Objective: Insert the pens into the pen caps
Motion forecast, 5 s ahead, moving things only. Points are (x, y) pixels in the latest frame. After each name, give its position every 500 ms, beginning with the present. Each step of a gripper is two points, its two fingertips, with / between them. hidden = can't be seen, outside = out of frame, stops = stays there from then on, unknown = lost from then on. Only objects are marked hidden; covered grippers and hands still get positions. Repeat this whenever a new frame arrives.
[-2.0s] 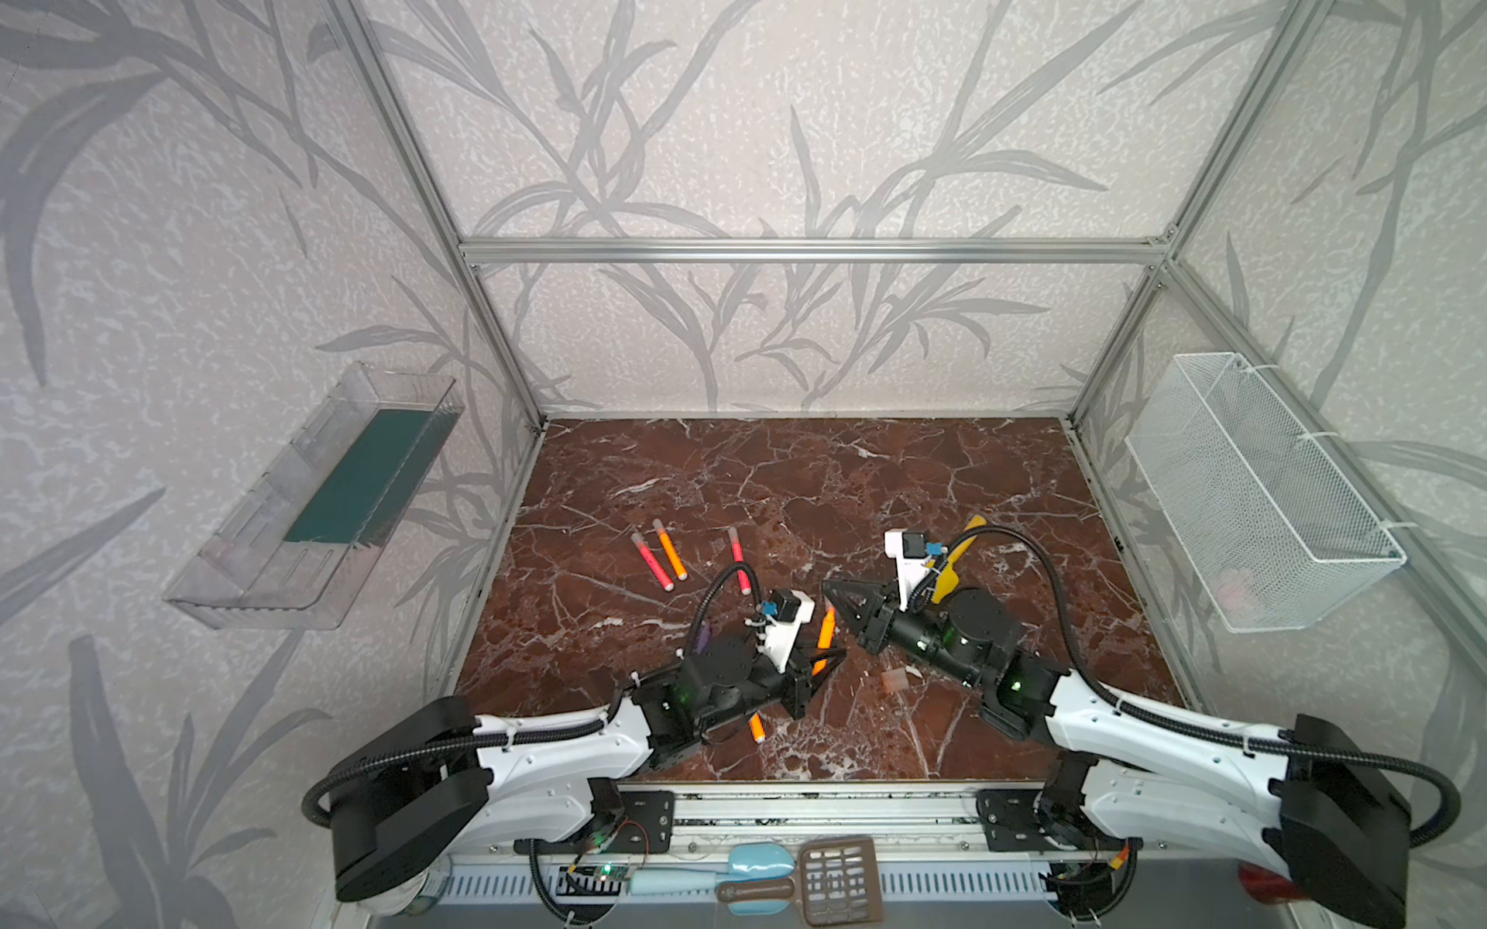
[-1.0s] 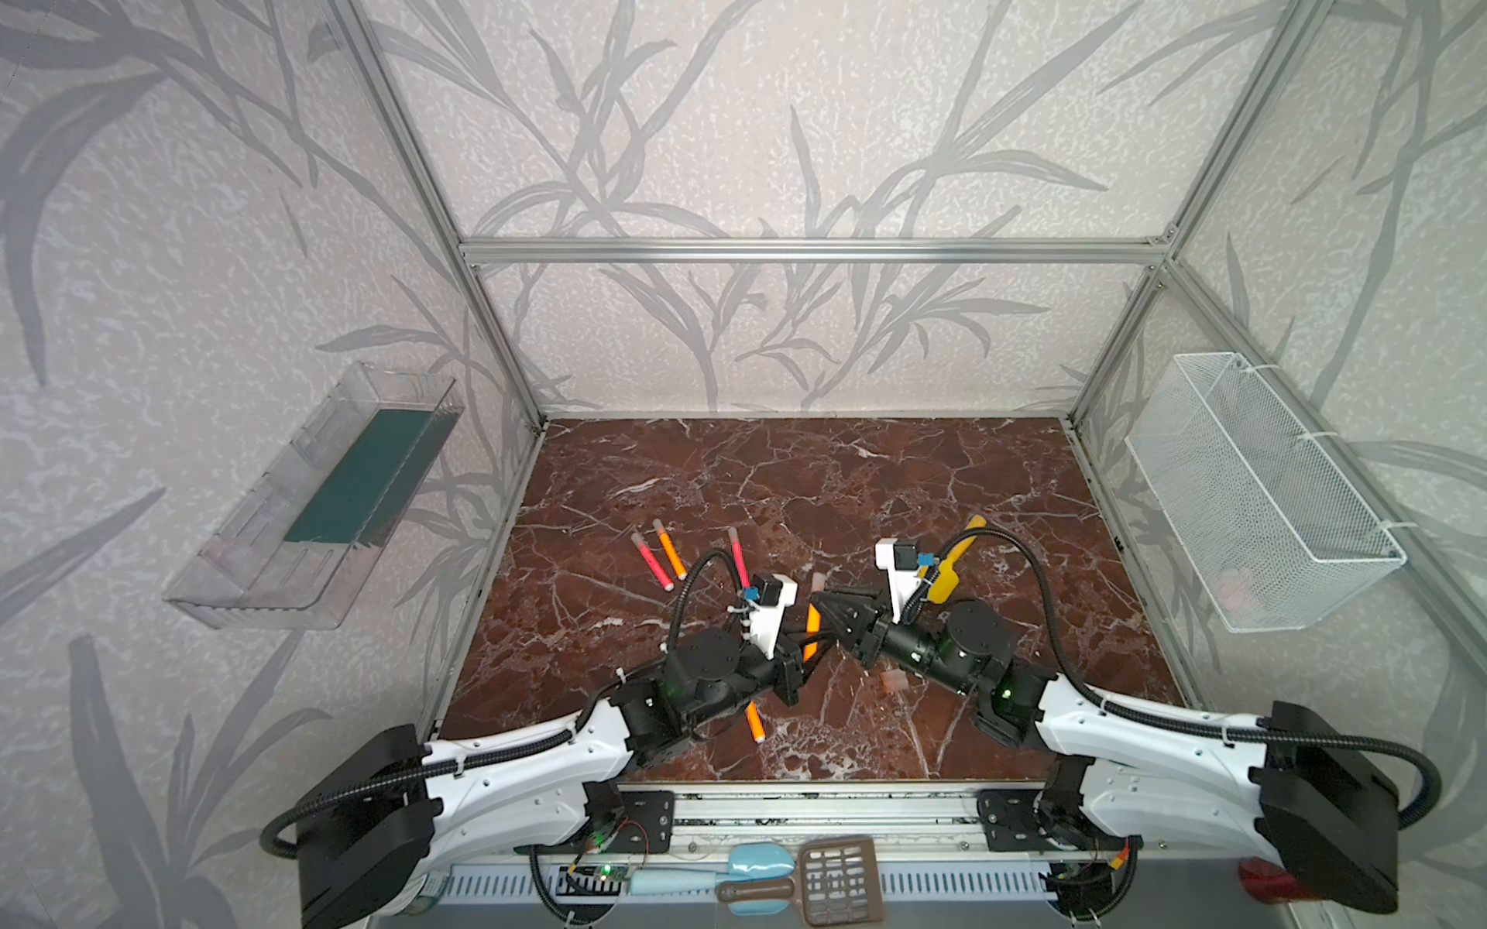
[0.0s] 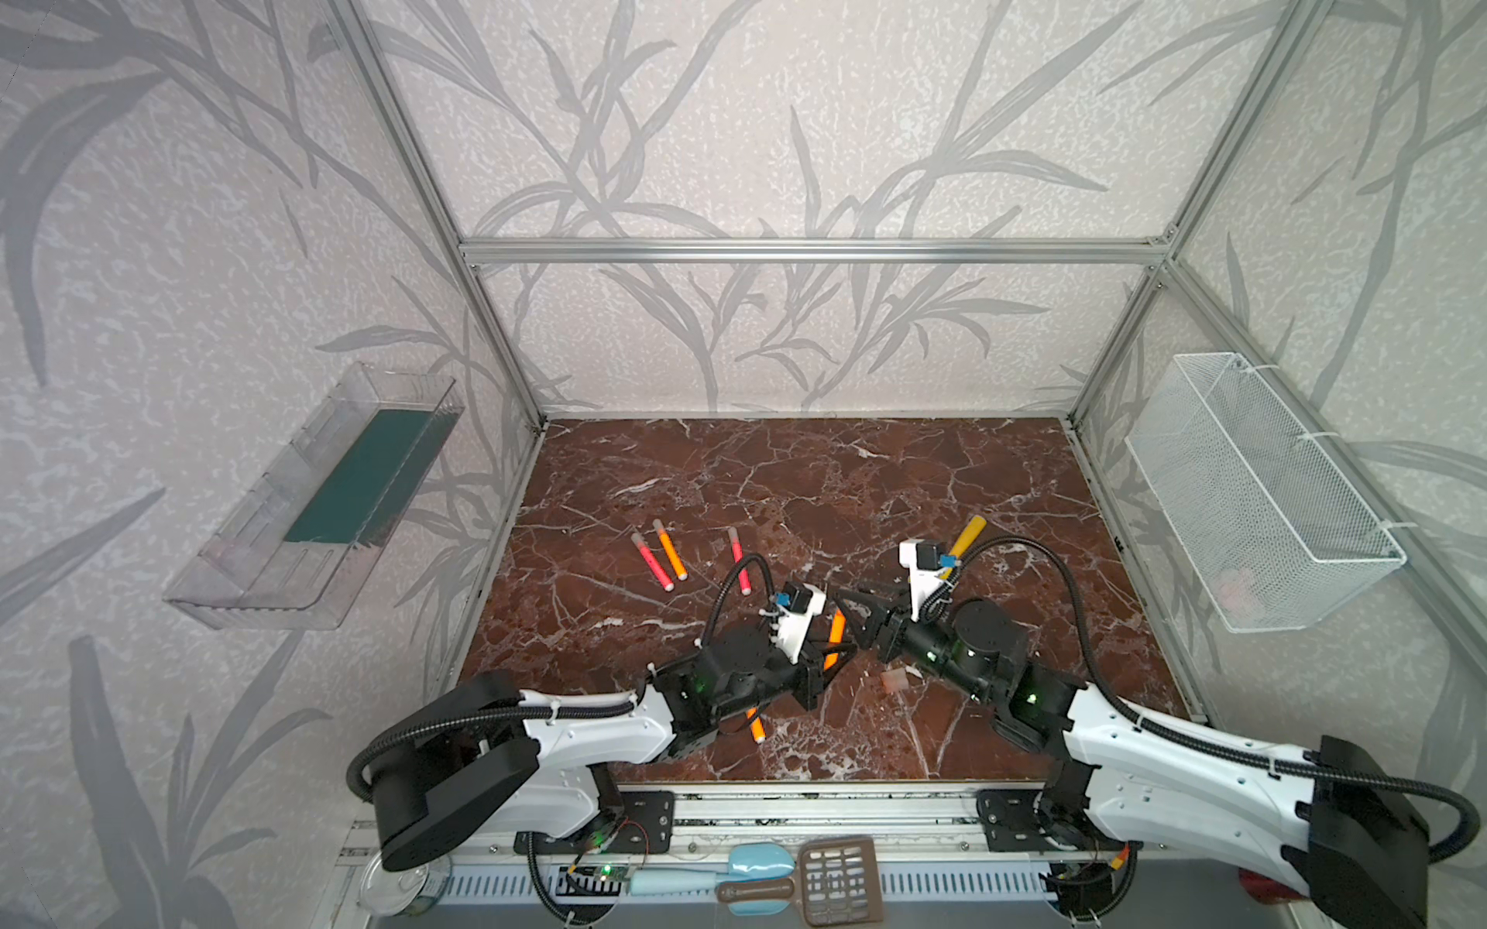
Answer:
orange pen: (834, 636) (837, 634) (839, 627) (837, 615) (828, 622) (821, 629) (785, 602) hidden hidden hidden hidden
translucent pen cap: (841, 599) (845, 598) (848, 594) (848, 584) (841, 593) (835, 602) (792, 573) (749, 538) hidden hidden hidden
left gripper: (832, 643)/(853, 650) (836, 643)/(857, 649) (837, 640)/(858, 645) (833, 628)/(854, 634) (822, 632)/(843, 641) (814, 639)/(835, 648) (778, 611)/(800, 617) (739, 571)/(762, 574) (718, 546)/(742, 550) (709, 537)/(735, 541) (702, 540)/(733, 544)
right gripper: (839, 588)/(834, 599) (840, 581)/(835, 594) (841, 573)/(836, 587) (844, 562)/(840, 578) (840, 570)/(836, 588) (839, 589)/(832, 604) (884, 603)/(872, 610) (949, 608)/(934, 613) stops

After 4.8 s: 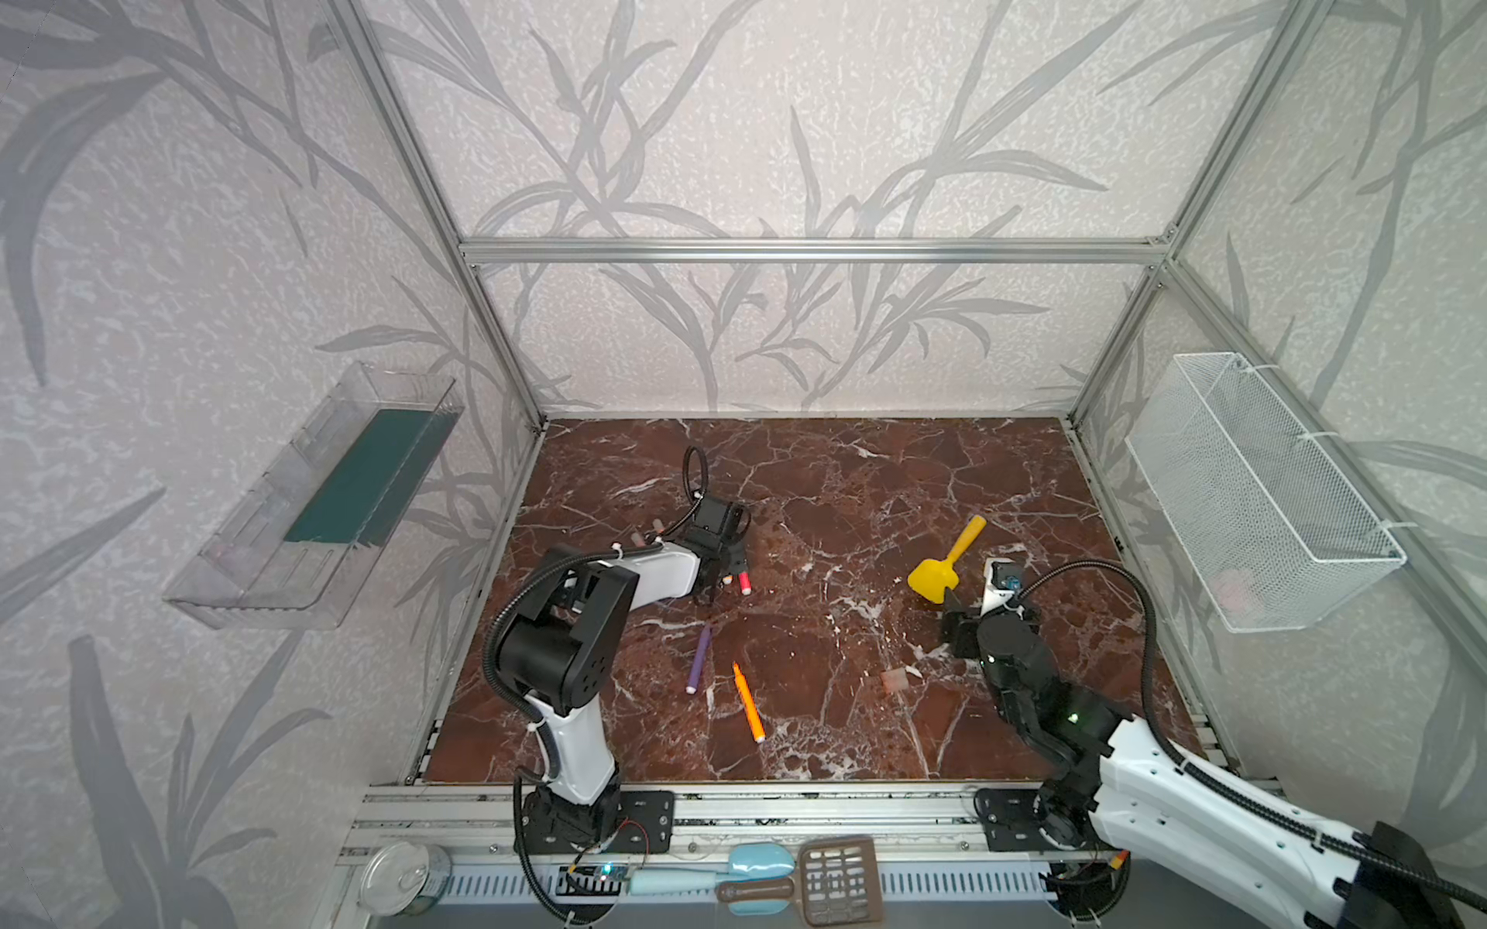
purple pen: (699, 657) (699, 657) (699, 657) (699, 657) hidden hidden hidden hidden hidden hidden (855, 624)
left gripper: (709, 534)/(739, 539) (692, 548)/(725, 553) (672, 627)/(704, 632) (688, 655)/(723, 660) (692, 650)/(725, 657) (698, 652)/(727, 661) (705, 656)/(730, 665) (722, 650)/(744, 659) (749, 622)/(770, 630) (782, 596)/(802, 604) (838, 635)/(855, 644)
right gripper: (957, 611)/(941, 618) (960, 602)/(943, 608) (962, 595)/(946, 599) (960, 606)/(943, 613) (960, 606)/(943, 613) (962, 596)/(945, 602) (963, 595)/(947, 600) (963, 597)/(947, 602) (949, 600)/(932, 605) (909, 609)/(894, 617) (876, 622)/(865, 632)

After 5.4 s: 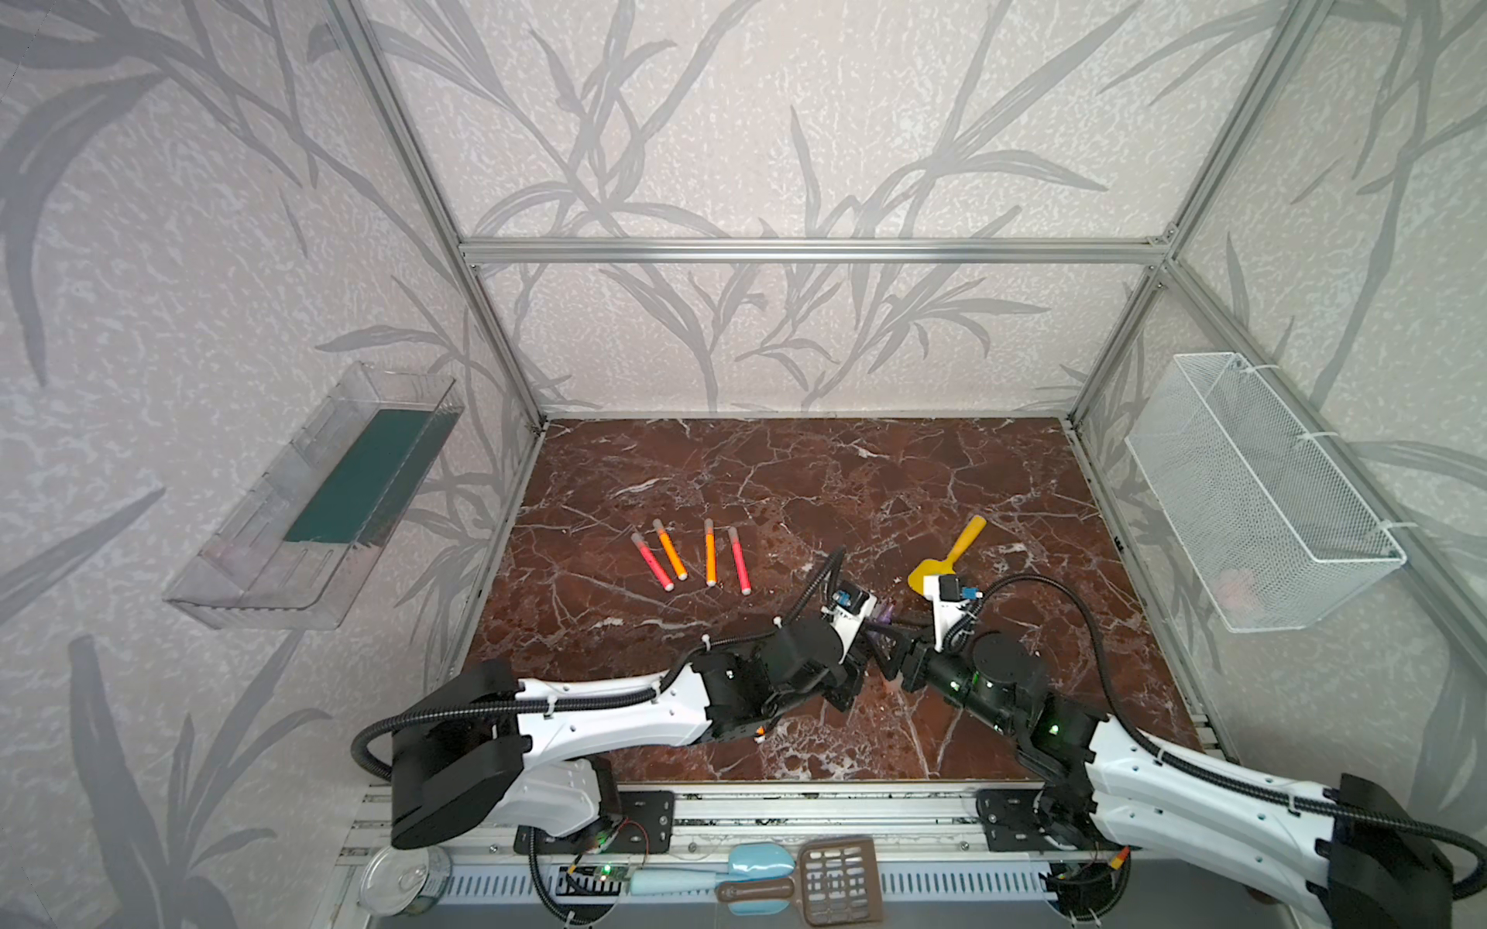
purple pen: (871, 632) (875, 639) (876, 644) (875, 648) (871, 646) (860, 646) (802, 636) (763, 633) stops
left gripper: (855, 646)/(871, 655) (861, 648)/(879, 657) (864, 651)/(882, 660) (866, 654)/(884, 664) (862, 653)/(878, 662) (850, 653)/(867, 661) (792, 641)/(813, 646) (754, 638)/(776, 640) stops
right gripper: (876, 622)/(867, 632) (886, 622)/(876, 634) (893, 620)/(882, 634) (893, 621)/(884, 635) (887, 625)/(878, 636) (888, 629)/(878, 640) (901, 648)/(887, 656) (913, 671)/(897, 678) (912, 687)/(898, 697) (901, 682)/(888, 696) (877, 676)/(864, 690)

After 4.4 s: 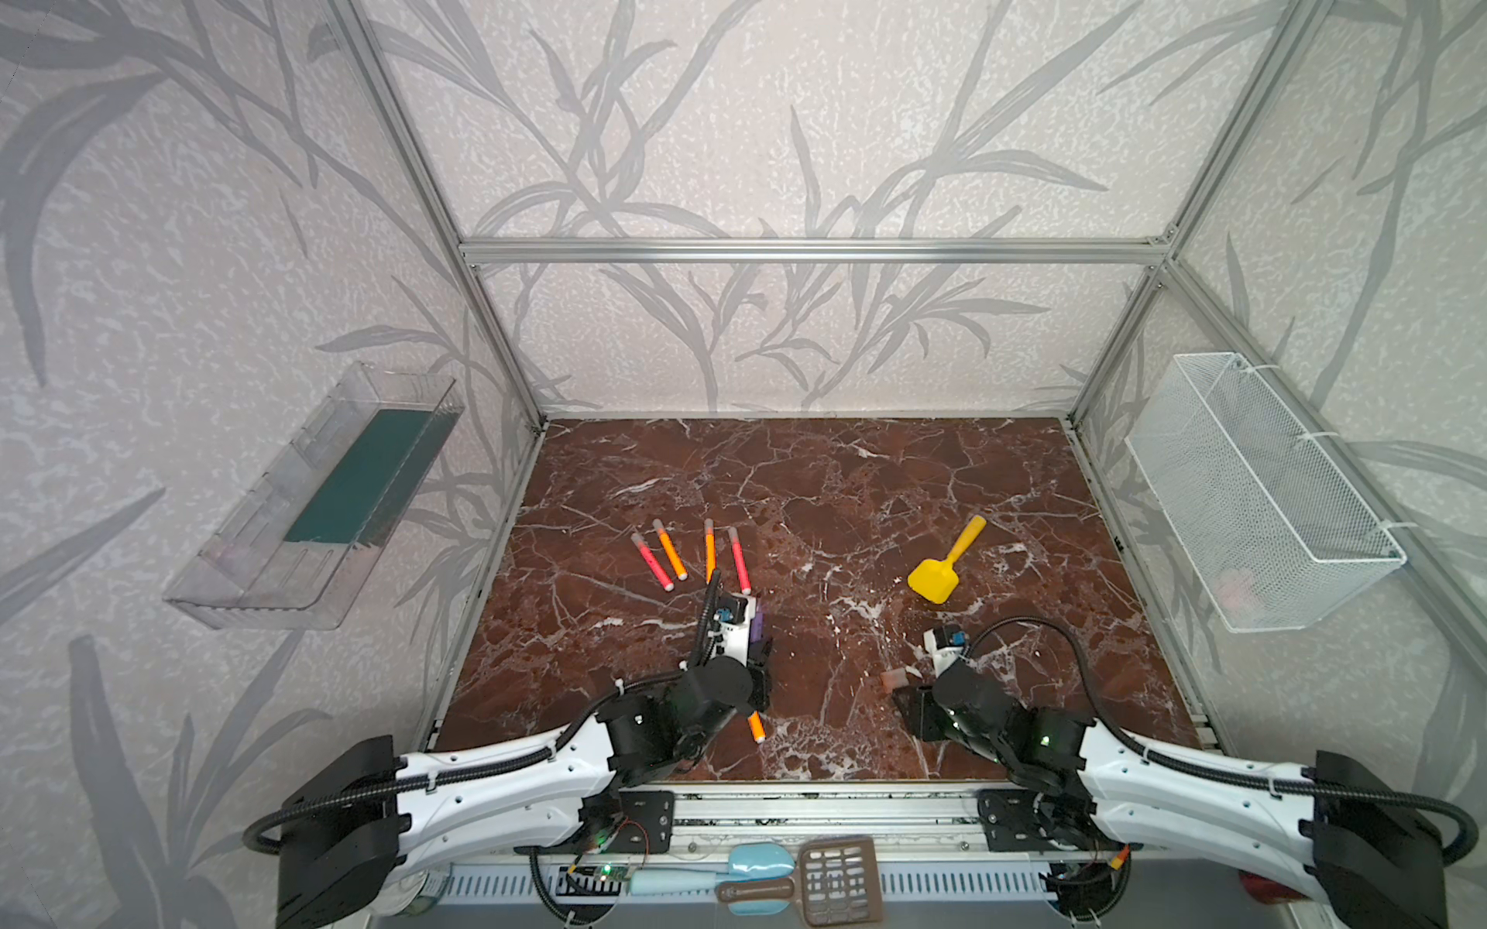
purple pen: (757, 639) (756, 637) (754, 635) (753, 634) (753, 634) (753, 634) (753, 634) (771, 636) (817, 646) (850, 653) (853, 652)
translucent pen cap: (895, 680) hidden hidden hidden hidden hidden hidden (876, 615) (883, 602) (880, 594) (867, 596)
left gripper: (748, 643)/(769, 646) (746, 641)/(768, 644) (744, 639)/(767, 642) (743, 639)/(767, 641) (743, 639)/(767, 641) (743, 639)/(767, 641) (743, 639)/(767, 641) (766, 646)/(789, 648) (811, 657)/(833, 664) (843, 664)/(864, 674) (846, 663)/(867, 673)
right gripper: (906, 683)/(892, 697) (882, 677)/(869, 691) (858, 671)/(846, 685) (850, 672)/(839, 686) (850, 676)/(840, 690) (835, 676)/(825, 690) (843, 672)/(834, 686) (877, 619)/(866, 628) (892, 593)/(882, 601) (888, 585)/(879, 594) (874, 587)/(864, 596)

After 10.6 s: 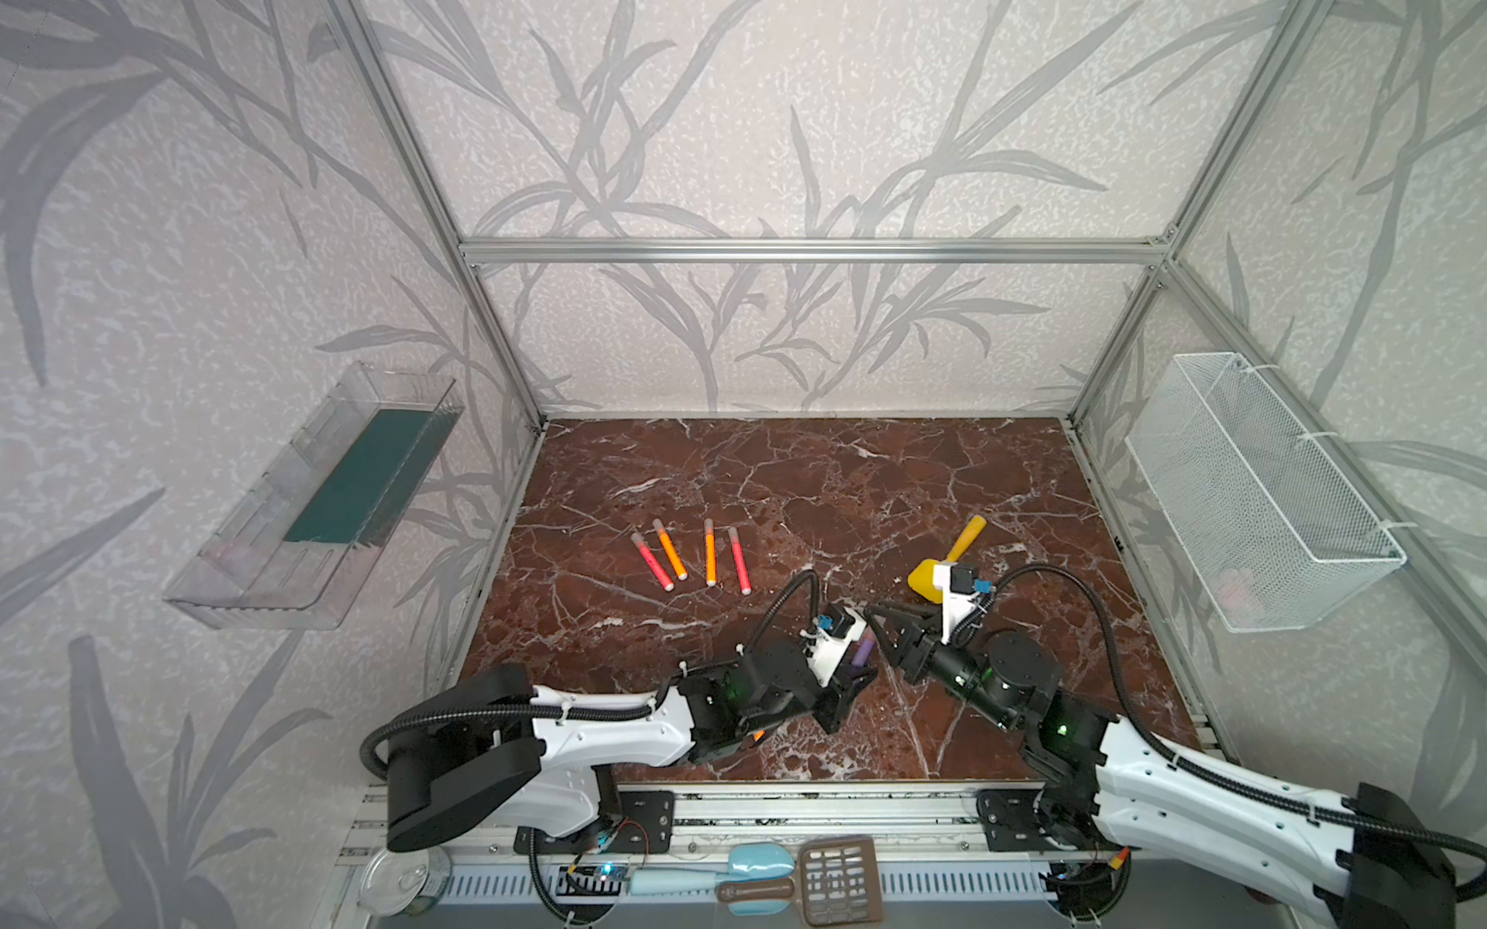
purple pen: (862, 653) (862, 655) (852, 655) (839, 664) (825, 674) (802, 662) (793, 658) (791, 662) (802, 656) (800, 624) (769, 595)
translucent pen cap: (874, 622) (876, 622) (869, 620) hidden hidden hidden hidden hidden hidden (813, 597) (774, 562)
left gripper: (855, 667)/(878, 674) (855, 667)/(876, 674) (843, 663)/(862, 673) (830, 671)/(848, 680) (818, 678)/(834, 687) (793, 667)/(809, 676) (784, 662)/(800, 672) (782, 666)/(798, 676) (794, 661)/(813, 670) (794, 629)/(817, 635) (764, 602)/(788, 602)
right gripper: (878, 604)/(867, 618) (876, 606)/(867, 618) (863, 599)/(856, 610) (854, 607)/(847, 620) (846, 615)/(839, 629) (822, 612)/(816, 627) (814, 605)/(807, 622) (813, 608)/(805, 625) (825, 605)/(817, 623) (851, 598)/(833, 621) (869, 599)/(832, 625)

